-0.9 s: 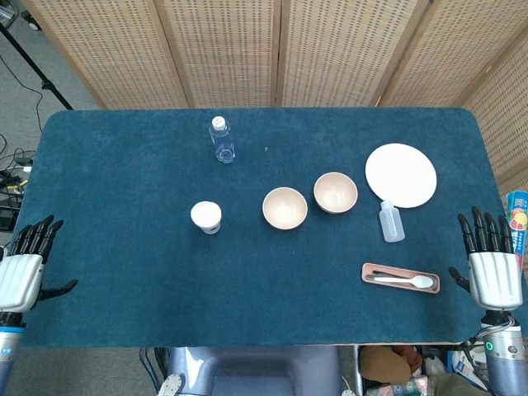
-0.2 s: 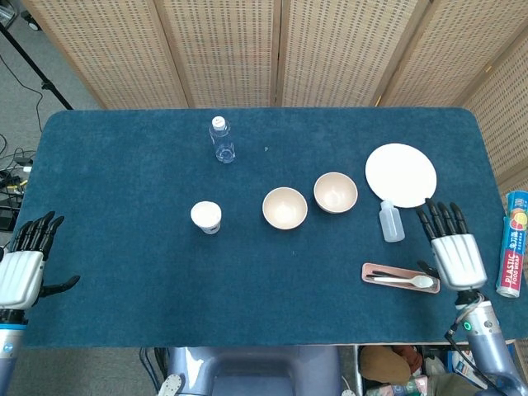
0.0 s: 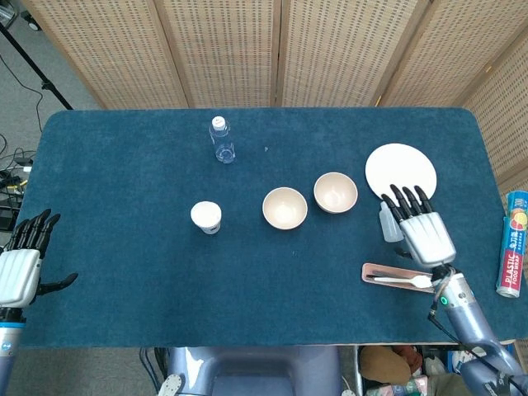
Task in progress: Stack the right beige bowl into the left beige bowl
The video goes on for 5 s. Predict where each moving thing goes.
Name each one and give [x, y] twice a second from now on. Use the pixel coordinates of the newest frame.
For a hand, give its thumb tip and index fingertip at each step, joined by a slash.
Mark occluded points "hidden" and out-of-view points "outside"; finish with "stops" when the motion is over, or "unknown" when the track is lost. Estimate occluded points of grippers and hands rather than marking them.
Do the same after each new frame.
beige bowl: [336, 193] [336, 193] [336, 193] [335, 193] [333, 191] [326, 191] [299, 196] [280, 177] [277, 172] [276, 195] [275, 205]
beige bowl: [285, 208] [285, 208] [285, 208] [285, 208] [285, 208] [285, 208] [271, 215] [269, 210] [290, 212] [287, 213] [281, 211]
right robot hand: [395, 249]/[383, 195] [350, 227]/[329, 182] [339, 224]/[322, 191] [339, 217]/[327, 195] [338, 213]/[329, 196] [336, 212]/[327, 196] [312, 218]/[301, 204] [292, 201]/[281, 187] [290, 197]/[280, 182] [288, 219]/[277, 205] [285, 228]/[275, 214]

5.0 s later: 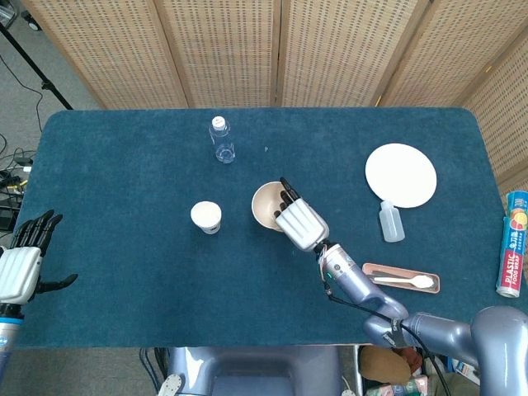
beige bowl: [275, 205] [271, 210] [276, 205] [281, 209] stops
right robot hand: [285, 228]/[275, 214] [283, 231]/[272, 216] [285, 226]/[276, 211] [290, 228]/[280, 211] [285, 233]/[266, 207] [271, 233]/[252, 210] [267, 231]/[248, 210] [270, 229]/[252, 211] [271, 229]/[252, 213] stops

